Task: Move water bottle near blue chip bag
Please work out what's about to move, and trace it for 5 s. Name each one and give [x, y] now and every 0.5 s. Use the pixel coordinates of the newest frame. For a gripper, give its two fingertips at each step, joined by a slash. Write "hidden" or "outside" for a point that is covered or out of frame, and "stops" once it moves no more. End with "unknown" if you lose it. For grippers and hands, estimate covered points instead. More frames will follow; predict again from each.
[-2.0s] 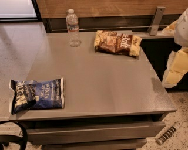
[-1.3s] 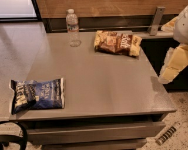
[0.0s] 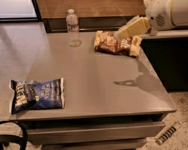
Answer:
robot gripper: [115, 37]/[145, 1] [111, 33]/[142, 0] [108, 33]/[139, 1] [96, 33]/[127, 6] [90, 29]/[121, 7] [85, 25]/[115, 7] [81, 23]/[110, 5] [74, 24]/[100, 8] [68, 27]/[93, 12] [64, 29]/[87, 16] [63, 28]/[80, 19]

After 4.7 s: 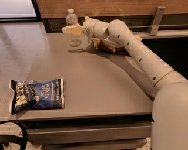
clear plastic water bottle: [73, 28] [73, 28] [72, 29] [71, 29] [71, 27] [72, 24] [74, 28] [73, 38] [70, 51] [68, 64] [68, 72]
robot gripper: [63, 30]/[86, 17] [63, 27]/[78, 20] [63, 26]/[73, 21] [63, 26]/[71, 22] [63, 24]/[71, 20] [64, 22]/[73, 17] [65, 26]/[74, 20] [63, 35]/[74, 28] [60, 48]/[71, 40] [56, 61]/[69, 52] [56, 70]/[69, 60]

